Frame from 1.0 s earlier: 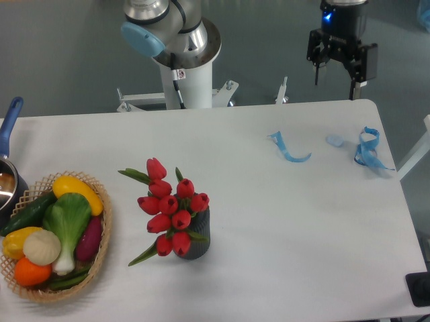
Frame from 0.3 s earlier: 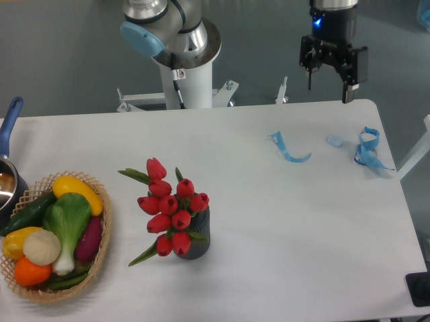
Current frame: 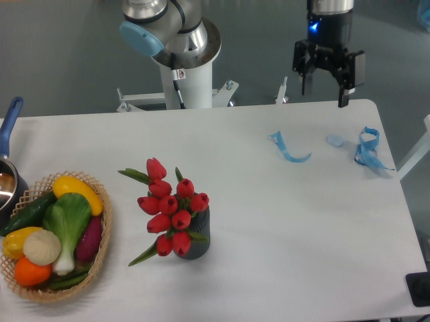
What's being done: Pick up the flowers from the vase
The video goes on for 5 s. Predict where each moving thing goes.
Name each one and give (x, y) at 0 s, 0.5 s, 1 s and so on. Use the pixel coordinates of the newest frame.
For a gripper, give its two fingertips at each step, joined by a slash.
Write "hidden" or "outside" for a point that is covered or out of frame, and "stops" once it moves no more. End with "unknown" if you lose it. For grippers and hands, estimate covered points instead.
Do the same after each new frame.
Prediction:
red tulip bouquet: (172, 212) (172, 212) (172, 212) (172, 212) (172, 212) (172, 212) (172, 212) (171, 209) (170, 206) (183, 189) (197, 172)
gripper: (342, 104)/(307, 94) (298, 135)/(263, 121) (255, 166)/(219, 146) (229, 187)/(196, 162) (208, 204)/(178, 177) (203, 217)/(173, 188) (194, 223)/(166, 194) (183, 218)/(171, 205) (185, 213)/(173, 202) (186, 199)/(173, 188) (196, 188)/(179, 176)

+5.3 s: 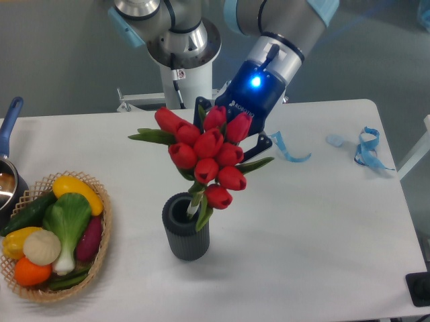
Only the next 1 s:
red tulip bouquet: (206, 160) (233, 146) (304, 156)
gripper: (215, 176)/(197, 164) (235, 167)/(215, 155) (301, 177)/(280, 168)

